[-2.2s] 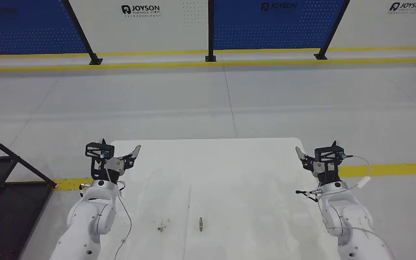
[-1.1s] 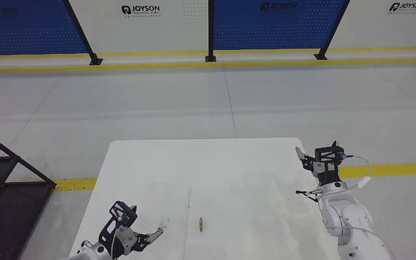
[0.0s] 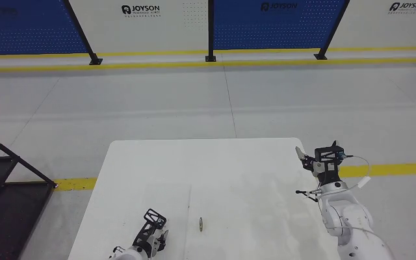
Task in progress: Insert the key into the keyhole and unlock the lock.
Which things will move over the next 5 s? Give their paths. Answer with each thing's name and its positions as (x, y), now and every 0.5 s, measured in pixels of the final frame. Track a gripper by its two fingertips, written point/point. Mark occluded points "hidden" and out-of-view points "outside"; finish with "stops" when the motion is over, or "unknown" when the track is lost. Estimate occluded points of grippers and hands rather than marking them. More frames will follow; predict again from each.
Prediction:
small silver key: hidden hidden hidden hidden (169, 214) (168, 214) (168, 214) (168, 214) (168, 214) (175, 216) (183, 218)
brass padlock: (201, 224) (201, 224) (201, 224) (201, 224) (201, 224) (201, 224) (201, 224) (201, 224) (201, 224) (212, 212) (224, 199)
robot's left gripper: (155, 223)/(169, 232) (159, 224)/(165, 228) (161, 224)/(161, 224) (162, 217)/(162, 218) (172, 211)/(172, 211) (168, 211)/(168, 212) (168, 211)/(168, 212) (168, 211)/(168, 212) (168, 211)/(168, 212) (169, 210)/(170, 211) (183, 214)/(183, 215)
robot's right gripper: (293, 146)/(335, 141) (293, 146)/(335, 141) (293, 146)/(335, 141) (293, 146)/(335, 141) (293, 146)/(335, 141) (242, 190)/(275, 168) (200, 244)/(223, 209) (190, 241)/(210, 213) (196, 223)/(198, 220) (204, 198)/(204, 197) (224, 186)/(224, 185)

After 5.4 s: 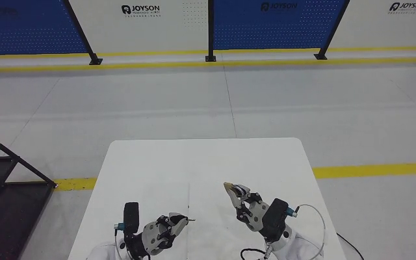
small silver key: (189, 220) (187, 209) (186, 201) (191, 202) (194, 202) (193, 201) (194, 202) (194, 203) (187, 202) (188, 207) (188, 208)
brass padlock: (233, 189) (222, 196) (213, 200) (212, 198) (211, 197) (209, 198) (210, 198) (210, 199) (212, 201) (209, 202) (206, 205)
robot's left gripper: (188, 217)/(188, 218) (189, 207)/(189, 208) (181, 196)/(181, 196) (186, 199)/(186, 199) (188, 198)/(188, 198) (188, 197)/(188, 197) (190, 198)/(190, 198) (186, 197)/(186, 197) (183, 201)/(183, 201) (186, 206)/(186, 206) (186, 206)/(186, 207)
robot's right gripper: (229, 186)/(230, 185) (220, 188)/(221, 187) (209, 198)/(210, 197) (210, 193)/(210, 192) (208, 193)/(208, 192) (206, 194)/(206, 193) (203, 195)/(203, 194) (206, 193)/(207, 192) (208, 198)/(208, 197) (205, 200)/(205, 199) (202, 203)/(202, 202)

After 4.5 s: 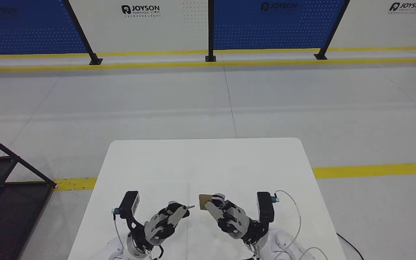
brass padlock: (209, 202) (206, 205) (204, 206) (203, 208) (201, 209) (199, 210) (199, 210) (204, 207) stops
robot's left gripper: (186, 206)/(186, 206) (186, 206)/(186, 207) (186, 208)/(186, 209) (185, 208)/(185, 209) (186, 208)/(186, 209) (188, 210)/(187, 210) (188, 203)/(187, 216) (186, 201)/(185, 217) (188, 203)/(187, 213) (189, 208)/(189, 209) (191, 210)/(191, 211)
robot's right gripper: (205, 200)/(205, 199) (202, 203)/(202, 202) (199, 204)/(199, 204) (198, 206)/(199, 205) (195, 208)/(195, 207) (194, 210)/(194, 209) (194, 209)/(194, 208) (200, 204)/(201, 203) (199, 206)/(199, 205) stops

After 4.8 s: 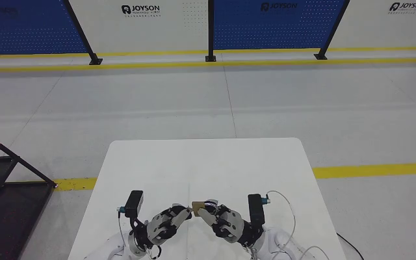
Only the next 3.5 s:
small silver key: (192, 209) (193, 211) (193, 212) (192, 211) (193, 211) (195, 206) (178, 226) (164, 240)
brass padlock: (203, 208) (203, 208) (203, 208) (203, 208) (204, 207) (205, 201) (183, 219) (166, 233)
robot's left gripper: (189, 209)/(189, 209) (191, 211)/(191, 211) (192, 211)/(192, 211) (192, 209)/(192, 210) (194, 209)/(194, 209) (173, 194)/(190, 226) (135, 186)/(145, 226) (115, 190)/(136, 224)
robot's right gripper: (197, 207)/(197, 206) (198, 208)/(198, 207) (199, 207)/(199, 206) (198, 207)/(198, 206) (198, 206)/(199, 206) (210, 193)/(210, 192) (171, 223)/(172, 222) (160, 240)/(160, 240)

